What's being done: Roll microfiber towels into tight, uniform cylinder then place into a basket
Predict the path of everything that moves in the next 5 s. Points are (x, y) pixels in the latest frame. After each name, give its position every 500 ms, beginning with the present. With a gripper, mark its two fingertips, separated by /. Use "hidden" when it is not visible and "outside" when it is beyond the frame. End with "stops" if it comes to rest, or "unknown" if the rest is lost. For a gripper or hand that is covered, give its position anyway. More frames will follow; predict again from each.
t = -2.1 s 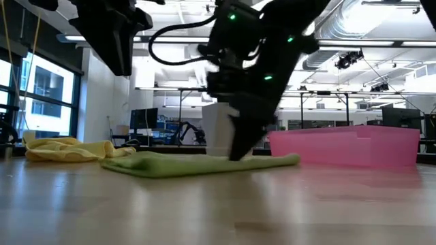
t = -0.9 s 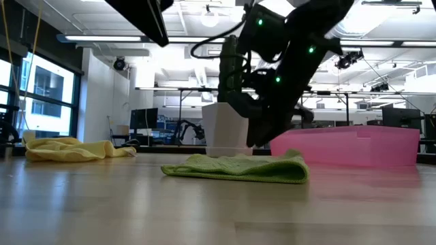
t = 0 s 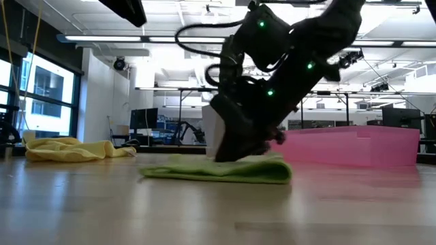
green microfiber towel: (218, 169) (240, 175) (240, 175) (240, 175) (240, 175) (240, 175) (240, 175) (236, 175) (230, 178) stops
robot's left gripper: (143, 10)/(132, 1) outside (165, 70)/(148, 72) (183, 108)/(168, 111) (159, 122)/(130, 126) (175, 169)/(144, 184) (167, 177)/(144, 189) (155, 178)/(154, 179) (135, 163)/(133, 164) (152, 148)/(111, 166) (169, 161)/(124, 185)
robot's right gripper: (216, 166)/(223, 166) (198, 128)/(202, 132) (288, 98)/(277, 106) (308, 101)/(284, 111) (324, 141)/(291, 135) (345, 176)/(302, 160) (336, 197)/(305, 182) (321, 189)/(320, 189) (327, 190)/(326, 190) stops

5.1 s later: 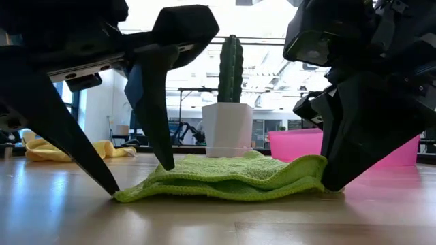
green microfiber towel: (228, 179) (229, 179) (232, 178) (224, 168) (212, 160) (207, 160) (204, 163) (201, 166) (192, 169) (186, 170) (182, 167)
robot's left gripper: (166, 162)/(121, 186) (181, 153)/(141, 177) (160, 183)/(149, 189) (135, 168)/(135, 168) (125, 147)/(125, 147) (134, 134)/(134, 134) (136, 154)/(136, 154) (141, 153)/(141, 153) (136, 155)/(136, 155) (129, 157)/(129, 158) (92, 149)/(79, 153)
robot's right gripper: (324, 188)/(324, 188) (324, 187)/(323, 187) (324, 187)/(323, 187) (324, 180)/(324, 181) (284, 160)/(284, 160) (280, 159)/(280, 160) (297, 152)/(293, 160) (261, 120)/(251, 123) (254, 168)/(244, 161) (266, 202)/(249, 187) (265, 205)/(251, 191)

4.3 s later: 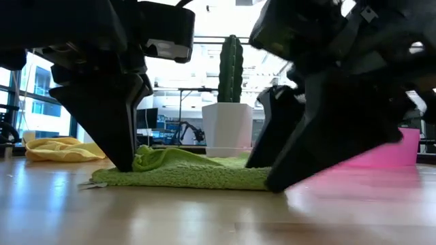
green microfiber towel: (187, 171) (183, 168) (179, 165) (177, 162) (177, 159) (177, 160) (178, 166) (174, 166) (177, 165) (174, 165) (171, 165)
robot's left gripper: (131, 157)/(131, 157) (115, 160)/(107, 162) (103, 104)/(86, 104) (148, 91)/(130, 91) (129, 20)/(119, 12) (145, 98)/(130, 95) (160, 148)/(152, 150) (146, 158)/(144, 154) (150, 156)/(152, 151) (148, 156)/(150, 150) (144, 156)/(146, 149)
robot's right gripper: (267, 190)/(248, 177) (264, 203)/(250, 189) (266, 206)/(251, 192) (257, 200)/(247, 188) (228, 182)/(231, 178) (226, 182)/(227, 175) (222, 179)/(225, 173) (226, 143)/(225, 141) (238, 155)/(234, 145) (227, 172)/(226, 159) (228, 176)/(228, 175)

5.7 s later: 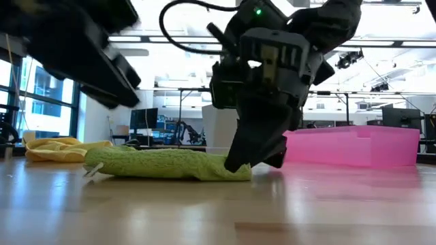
green microfiber towel: (168, 164) (174, 162) (179, 161) (172, 161) (155, 162) (158, 162) (162, 163) stops
robot's left gripper: (137, 91)/(125, 80) (124, 117)/(108, 122) (143, 153)/(135, 161) (114, 178)/(104, 175) (99, 176)/(99, 176) (114, 174)/(114, 174) (121, 171)/(121, 171) stops
robot's right gripper: (229, 172)/(229, 172) (214, 160)/(214, 160) (212, 157)/(212, 157) (211, 156)/(212, 156) (222, 124)/(219, 139) (240, 144)/(222, 136) (218, 165)/(211, 154) (207, 160)/(202, 150) (214, 113)/(201, 106) (220, 151)/(212, 142) (227, 158)/(220, 151)

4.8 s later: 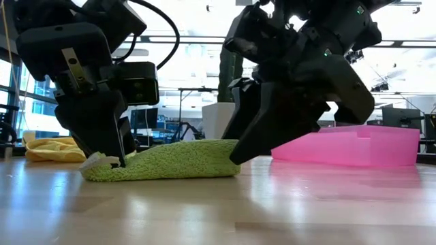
green microfiber towel: (165, 161) (164, 162) (162, 163) (163, 160) (163, 160) (169, 159) (176, 161) (169, 160) (163, 159) (162, 161) (161, 163)
robot's left gripper: (123, 170)/(123, 170) (123, 170)/(123, 170) (123, 160)/(122, 160) (105, 105)/(94, 93) (99, 114)/(67, 110) (130, 134)/(109, 141) (133, 162)/(114, 168) (100, 178)/(83, 172) (107, 177)/(94, 170) stops
robot's right gripper: (231, 159)/(220, 151) (228, 177)/(223, 172) (233, 179)/(233, 180) (235, 174)/(235, 174) (234, 173)/(234, 173) (233, 173)/(233, 173) (230, 171)/(230, 171) (232, 97)/(221, 111) (227, 140)/(218, 134) (218, 147)/(211, 141) (223, 173)/(214, 164)

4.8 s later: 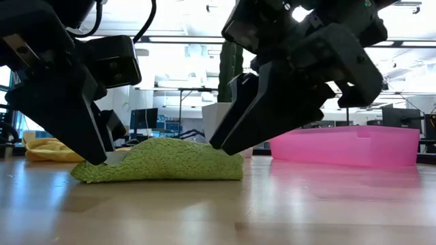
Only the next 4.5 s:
green microfiber towel: (161, 161) (159, 165) (154, 165) (162, 162) (169, 159) (174, 157) (176, 156) (178, 159) (174, 159) (180, 160)
robot's left gripper: (105, 178)/(91, 169) (104, 176)/(91, 165) (96, 162)/(78, 147) (97, 123)/(69, 114) (105, 112)/(74, 114) (141, 123)/(125, 136) (149, 107)/(128, 121) (143, 153)/(123, 165) (125, 164)/(116, 168) (132, 141)/(109, 156)
robot's right gripper: (223, 149)/(213, 144) (221, 179)/(217, 172) (226, 181)/(226, 181) (232, 174)/(232, 175) (226, 165)/(226, 165) (226, 164)/(226, 165) (225, 163)/(226, 164) (225, 163)/(226, 164) (225, 164)/(225, 165) (233, 168)/(233, 169)

